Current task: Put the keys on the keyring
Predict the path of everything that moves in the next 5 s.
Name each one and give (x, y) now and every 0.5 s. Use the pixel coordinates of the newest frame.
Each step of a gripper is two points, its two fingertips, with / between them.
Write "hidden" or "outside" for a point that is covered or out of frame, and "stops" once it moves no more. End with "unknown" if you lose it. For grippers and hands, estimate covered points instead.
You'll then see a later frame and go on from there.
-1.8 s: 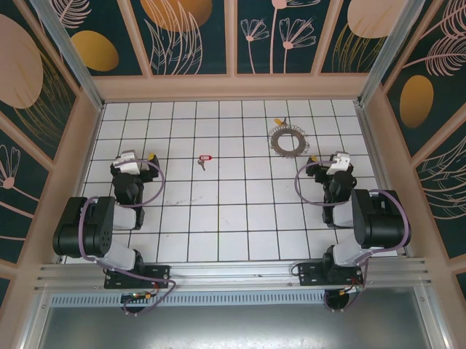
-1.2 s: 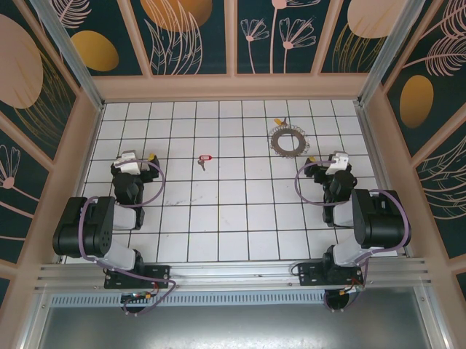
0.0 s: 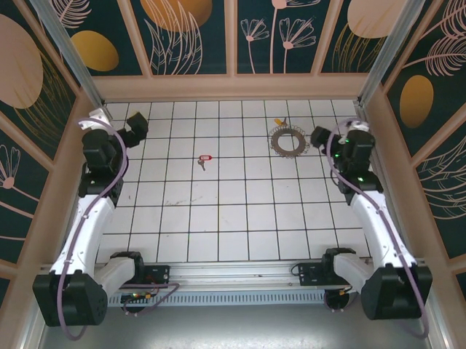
metal disc with keyrings: (288, 141) (288, 141) (288, 141) (288, 141) (287, 142) (281, 146) (260, 164) (253, 183) stops
robot's left gripper: (112, 125)/(137, 115) (146, 157)/(166, 147) (151, 162)/(170, 152) (152, 163)/(172, 153) (151, 163)/(171, 153) (150, 163)/(170, 153) (148, 162)/(169, 152) (153, 159)/(173, 151) (157, 157)/(177, 150) (157, 156)/(177, 149) (156, 154)/(176, 147)
robot's right gripper: (320, 130)/(343, 140) (283, 147)/(295, 151) (278, 146)/(285, 149) (279, 147)/(285, 149) (280, 150)/(283, 151) (273, 153)/(274, 153) (244, 173)/(244, 173) (256, 200)/(262, 198) (254, 199)/(262, 199) (256, 199)/(262, 202) (262, 201)/(264, 202)

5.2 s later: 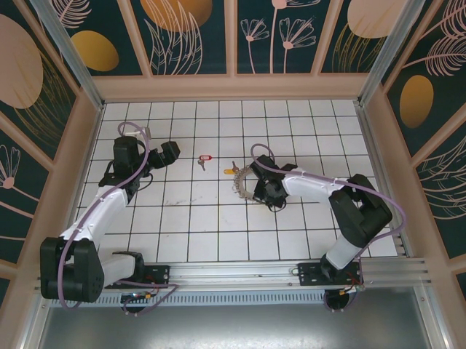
metal disc with keyrings: (253, 182) (254, 179) (252, 183) (248, 208) (236, 212) stops
robot's left gripper: (155, 153)/(175, 146) (159, 152)/(178, 147) (193, 155)/(204, 168) (230, 187)/(230, 197) (239, 200)/(238, 205) (237, 201)/(237, 202) stops
robot's right gripper: (263, 200)/(265, 201) (265, 188)/(265, 188) (260, 183)/(261, 183) (249, 197)/(249, 197) (241, 204)/(241, 204) (240, 202)/(240, 202) (243, 207)/(244, 198) (240, 205)/(240, 201) (238, 204)/(239, 198) (242, 204)/(243, 202) (247, 202)/(249, 196)

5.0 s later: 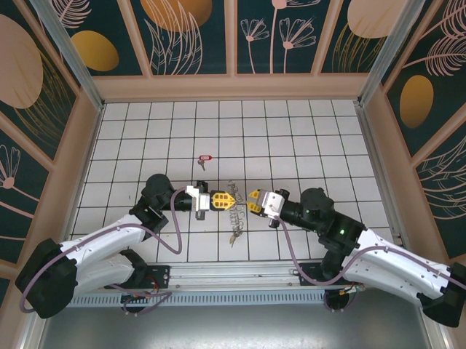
robot's left gripper: (235, 201)/(235, 202) (235, 200)/(235, 201) (235, 202)/(235, 203) (235, 202)/(235, 203) (235, 201)/(235, 202) (234, 188)/(235, 205) (214, 178)/(222, 211) (226, 191)/(228, 206) (233, 195)/(233, 202) (234, 195)/(233, 207) (230, 198)/(230, 208)
robot's right gripper: (247, 202)/(249, 196) (244, 206)/(244, 206) (239, 203)/(240, 200) (238, 205)/(239, 201) (237, 203)/(237, 201) (236, 202)/(237, 201) (241, 202)/(241, 202) stops

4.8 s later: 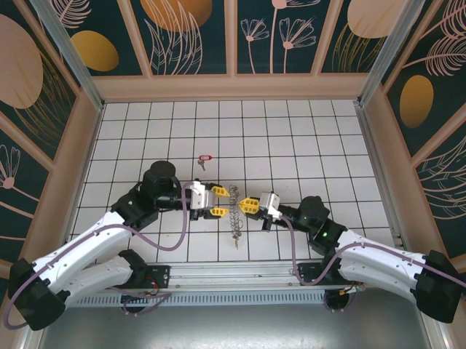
robot's left gripper: (229, 197)/(229, 210) (235, 199)/(234, 207) (235, 203)/(234, 204) (234, 203)/(234, 203) (235, 200)/(235, 201) (238, 195)/(237, 207) (234, 192)/(234, 203) (234, 197)/(234, 205) (235, 203)/(235, 204) stops

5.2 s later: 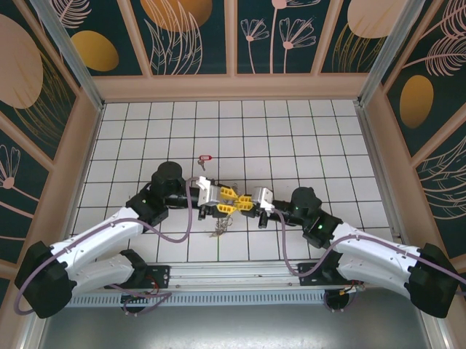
metal disc with keyrings: (227, 209) (235, 208) (236, 206) (238, 208) (240, 211) (241, 209) (242, 207) (242, 207) (242, 207) (239, 207) (237, 208)
key with red tag: (204, 161) (204, 161) hidden hidden (204, 161) (204, 161) (203, 161) (202, 161) (201, 161) hidden (227, 176)
robot's left gripper: (237, 198)/(237, 208) (210, 157)/(223, 180) (192, 152)/(210, 156) (196, 156)/(210, 157) (199, 152)/(208, 152) (197, 160)/(204, 160) (195, 159)/(201, 159) (195, 159)/(198, 159) (196, 158)/(197, 158) (212, 155)/(212, 155) (224, 177)/(224, 177)
robot's right gripper: (235, 203)/(235, 203) (236, 202)/(236, 202) (238, 201)/(238, 201) (240, 208)/(240, 208) (242, 205)/(242, 204) (245, 200)/(245, 200) (246, 199)/(246, 199) (246, 200)/(246, 199) (245, 201)/(245, 200) (242, 197)/(243, 197) (240, 201)/(240, 201)

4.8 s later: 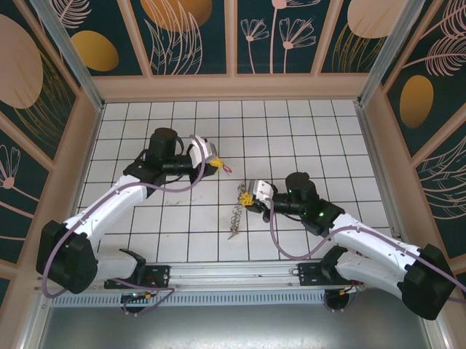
metal disc with keyrings: (238, 208) (235, 208) (232, 212) (231, 216) (229, 215) (233, 213) (237, 211) (239, 208) (241, 204) stops
key with red tag: (226, 168) (229, 189) (231, 200) (231, 208) (231, 209) (232, 208) (234, 207) (236, 204) (240, 200) stops
robot's left gripper: (222, 164)/(222, 165) (228, 184)/(228, 184) (230, 196)/(229, 197) (230, 204)/(230, 205) (231, 206)/(231, 207) (231, 206)/(231, 206) (232, 204)/(232, 204) (233, 203)/(233, 203) (236, 195)/(234, 205) (236, 189)/(236, 201) (237, 191)/(237, 199)
robot's right gripper: (241, 200)/(241, 200) (237, 202)/(237, 201) (233, 206)/(233, 206) (233, 210)/(233, 210) (232, 210)/(232, 210) (235, 209)/(235, 209) (239, 205)/(239, 205) (240, 203)/(240, 202) (244, 195)/(244, 195) stops

